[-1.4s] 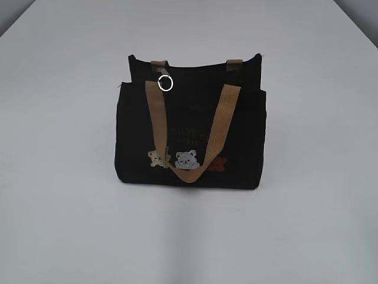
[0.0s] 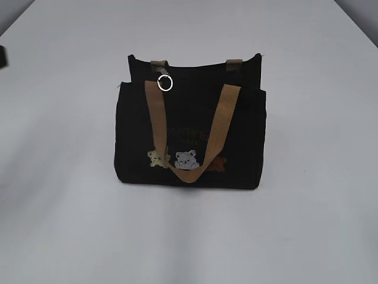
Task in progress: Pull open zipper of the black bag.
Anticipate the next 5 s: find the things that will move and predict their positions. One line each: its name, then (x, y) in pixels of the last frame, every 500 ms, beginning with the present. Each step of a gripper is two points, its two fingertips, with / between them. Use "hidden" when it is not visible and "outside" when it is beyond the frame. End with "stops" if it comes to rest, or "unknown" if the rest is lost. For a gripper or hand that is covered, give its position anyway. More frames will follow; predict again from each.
metal ring zipper pull: (165, 80) (165, 80) (165, 80) (165, 80) (166, 82) (164, 79) (255, 75) (250, 85) stops
robot's left gripper: outside/(12, 53) (118, 92)/(131, 112) (132, 116)/(134, 118) (133, 116)/(134, 118) (133, 116)/(135, 118) (133, 116)/(135, 118) (133, 116)/(135, 118) (94, 134)/(105, 136) outside/(12, 142) outside outside
robot's right gripper: outside outside outside (246, 30)/(262, 29) (153, 64)/(168, 68) (165, 71)/(165, 71) (260, 71)/(260, 72) (265, 105)/(287, 101) outside outside outside

